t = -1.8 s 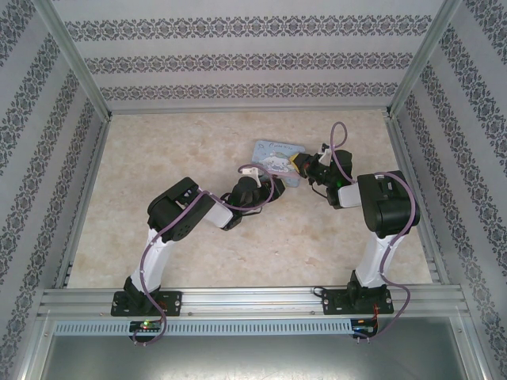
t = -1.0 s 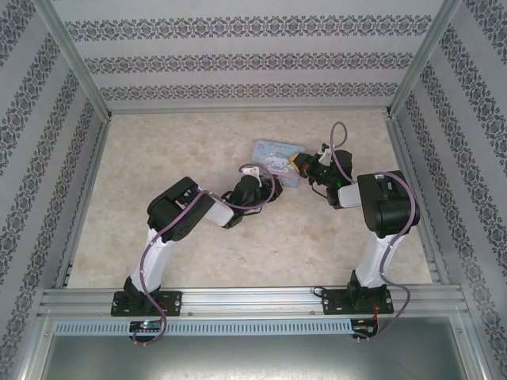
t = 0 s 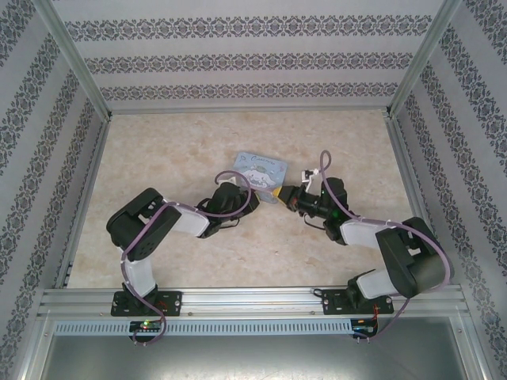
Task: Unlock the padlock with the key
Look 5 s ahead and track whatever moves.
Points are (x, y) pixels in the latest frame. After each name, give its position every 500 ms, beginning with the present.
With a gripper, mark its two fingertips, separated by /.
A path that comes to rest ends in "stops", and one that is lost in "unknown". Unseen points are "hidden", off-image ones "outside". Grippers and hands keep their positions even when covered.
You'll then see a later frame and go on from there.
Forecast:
small silver key: (270, 194) (273, 215) (275, 215) (276, 211) (274, 205) (273, 203) (270, 199) stops
robot's right gripper: (274, 192)/(274, 192) (274, 211)/(274, 211) (275, 211)/(276, 212) (277, 208)/(277, 208) (275, 202)/(275, 202) (274, 201)/(274, 202) (273, 197)/(273, 198) stops

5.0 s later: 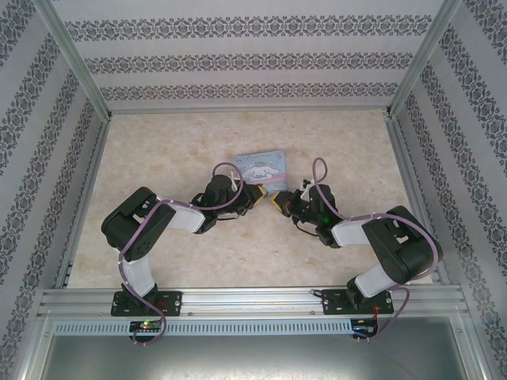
light blue cartoon tin box: (261, 173) (260, 172) (259, 169) (259, 169) (259, 169) (255, 166) (252, 166) (253, 168) (255, 170) (262, 176) (265, 180)
small silver key: (269, 199) (269, 196) (269, 193) (269, 192) (269, 190) (265, 188) (264, 189) (262, 191) (263, 193) (270, 198) (274, 203)
robot's right gripper: (272, 198)/(272, 198) (272, 196)/(273, 196) (272, 192)/(272, 192) (275, 188)/(275, 188) (272, 188)/(272, 188) (268, 185)/(268, 185) (266, 186)/(266, 187) (265, 187)/(265, 187) (263, 185)/(265, 193) (271, 188)/(274, 200) (276, 199)/(286, 205)

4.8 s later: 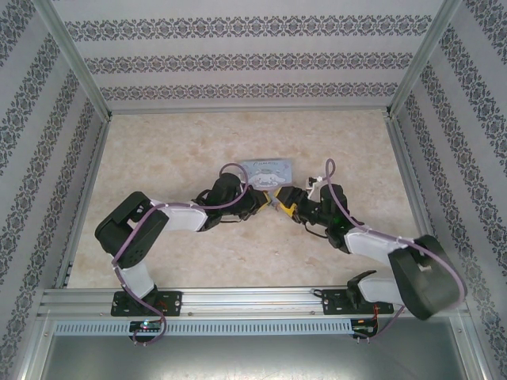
small blue padlock: (269, 199) hidden hidden hidden hidden hidden hidden (260, 207) (260, 205) (261, 202) (260, 201)
small silver key: (274, 203) hidden hidden hidden hidden hidden hidden (264, 213) hidden (266, 211) hidden
robot's left gripper: (268, 201)/(268, 200) (261, 205)/(262, 205) (263, 206)/(263, 205) (264, 205)/(264, 204) (263, 205)/(264, 205) (262, 205)/(263, 204) (262, 205)/(262, 204) (253, 214)/(263, 206) (240, 206)/(256, 198) (232, 191)/(251, 182) (223, 183)/(242, 175)
robot's right gripper: (274, 194)/(280, 204) (271, 209)/(283, 209) (265, 220)/(276, 214) (263, 216)/(274, 210) (263, 212)/(270, 209) (266, 210)/(268, 209) (267, 209)/(280, 206) (265, 214)/(278, 215) (265, 200)/(277, 204) (263, 196)/(274, 198) (260, 205)/(268, 207)

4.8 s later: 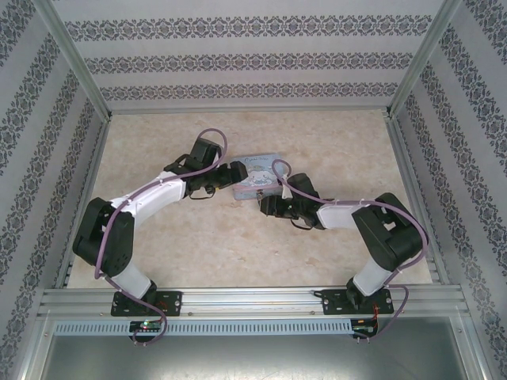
small blue padlock: (261, 201) (259, 200) (258, 199) (256, 199) (259, 202) (264, 203) (265, 201) (265, 199) (271, 194) (285, 188) (299, 200)
small silver key: hidden hidden hidden (260, 212) (259, 212) (263, 212) (262, 210) (260, 208) (264, 202) (277, 194) (290, 204)
robot's left gripper: (225, 183)/(244, 175) (223, 184)/(243, 176) (221, 182)/(241, 174) (219, 180)/(239, 173) (220, 179)/(241, 173) (225, 183)/(248, 183) (225, 185)/(248, 187) (227, 185)/(249, 186) (230, 184)/(251, 185) (230, 184)/(252, 185) (217, 176)/(245, 176)
robot's right gripper: (261, 206)/(271, 207) (261, 205)/(264, 205) (260, 202)/(267, 204) (255, 202)/(261, 203) (261, 204)/(262, 204) (267, 207)/(267, 207) (266, 206)/(267, 206) (267, 203)/(267, 203) (273, 192)/(273, 192) (290, 192)/(291, 192) (311, 188)/(322, 207)

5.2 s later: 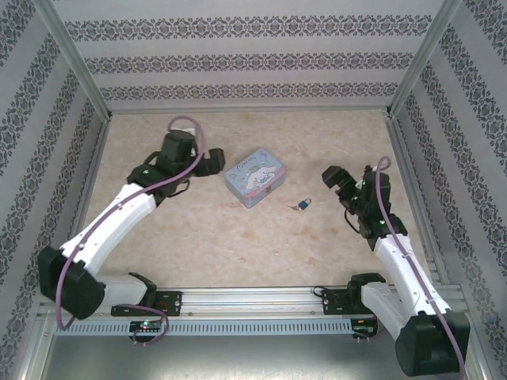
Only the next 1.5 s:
robot's left gripper: (191, 160)/(220, 157) (138, 180)/(168, 178) (147, 186)/(174, 185) (148, 181)/(175, 180)
robot's right gripper: (327, 172)/(342, 191) (347, 176)/(374, 187) (334, 180)/(360, 184) (330, 172)/(357, 173)

